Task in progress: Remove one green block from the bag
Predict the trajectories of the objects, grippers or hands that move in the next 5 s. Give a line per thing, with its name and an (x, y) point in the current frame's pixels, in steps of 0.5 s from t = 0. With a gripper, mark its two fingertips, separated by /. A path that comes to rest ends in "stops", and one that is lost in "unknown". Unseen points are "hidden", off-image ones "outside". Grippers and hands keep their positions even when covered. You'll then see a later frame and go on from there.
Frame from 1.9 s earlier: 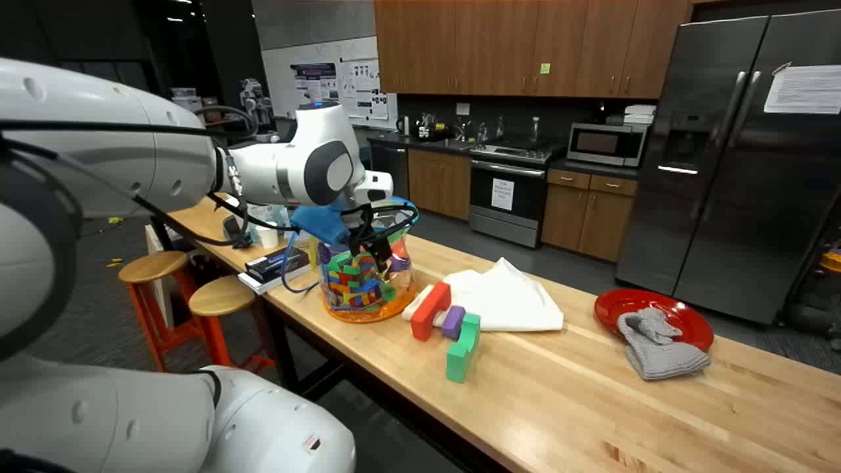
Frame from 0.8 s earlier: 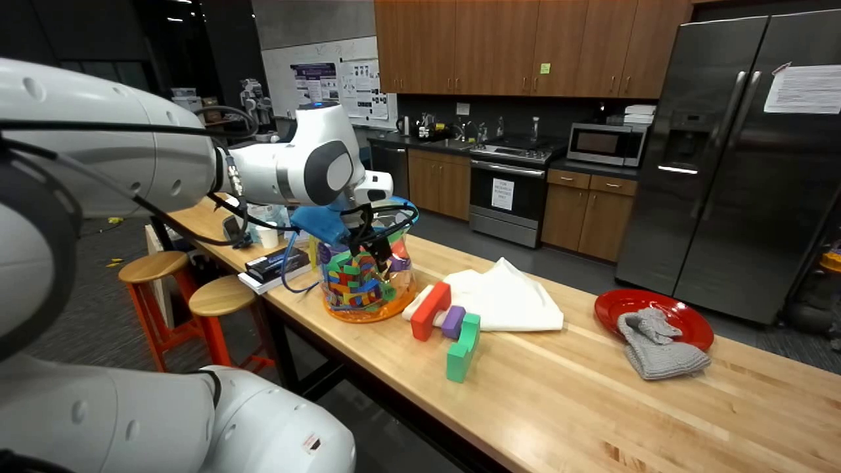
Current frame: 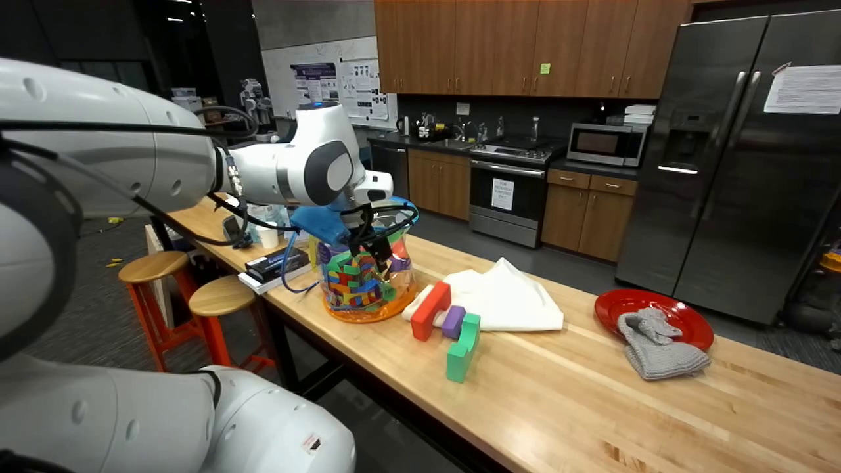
gripper: (384, 271)/(359, 257) (385, 269)/(360, 255) (395, 245)/(368, 232) (402, 225)/(374, 216) (405, 206)/(377, 202) (383, 207)/(355, 206) (375, 218)/(347, 217) (374, 228)/(347, 227) (369, 232)/(342, 231) (372, 241)/(345, 240) (378, 240)/(351, 240)

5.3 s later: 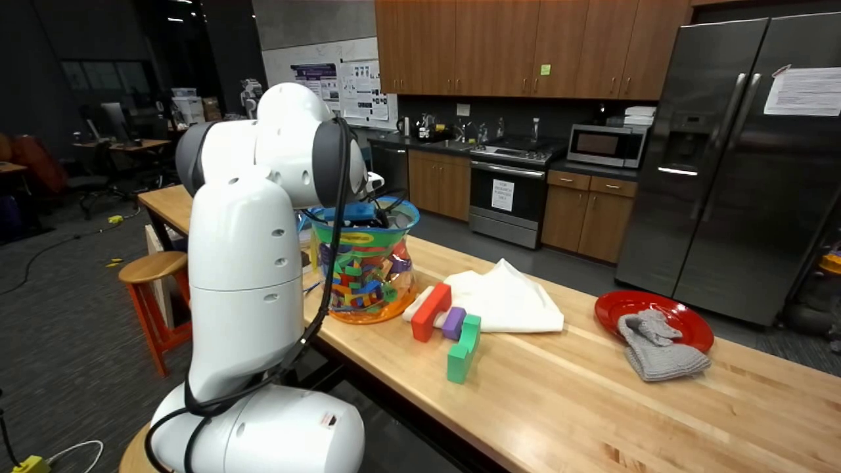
green cylindrical block: hidden hidden hidden (382, 243) (387, 224) (393, 201) (406, 178) (419, 169) (435, 176) (447, 200) (455, 231)
gripper: (382, 240)/(356, 241) (380, 239)/(362, 241) (377, 238)/(365, 239) (380, 234)/(369, 235) (387, 218)/(375, 219) (392, 192)/(380, 193) (406, 170)/(393, 171) (419, 156)/(406, 157) (432, 166)/(419, 167) (453, 185)/(439, 185) (457, 223)/(444, 222)

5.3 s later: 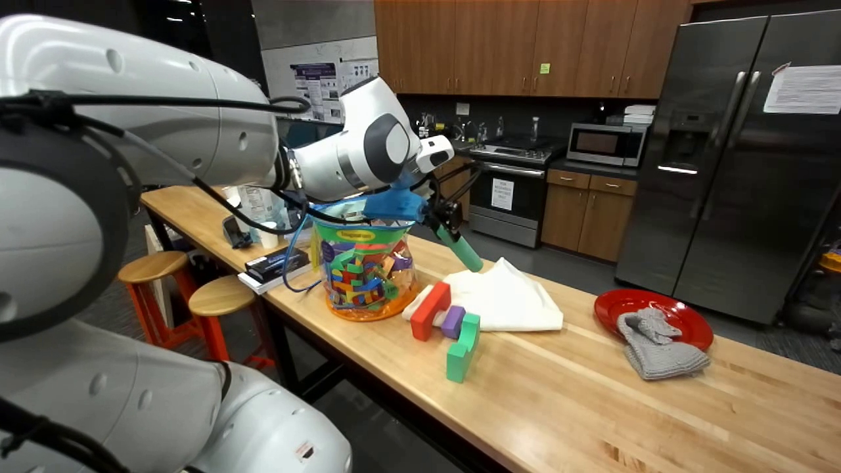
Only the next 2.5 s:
green cylindrical block: (459, 247) (457, 259) (455, 272) (460, 275) (464, 275) (467, 272)
gripper: (458, 240)/(444, 239) (454, 262)/(440, 260) (454, 265)/(441, 263) (458, 269)/(444, 267) (464, 270)/(450, 268) (468, 264)/(453, 263)

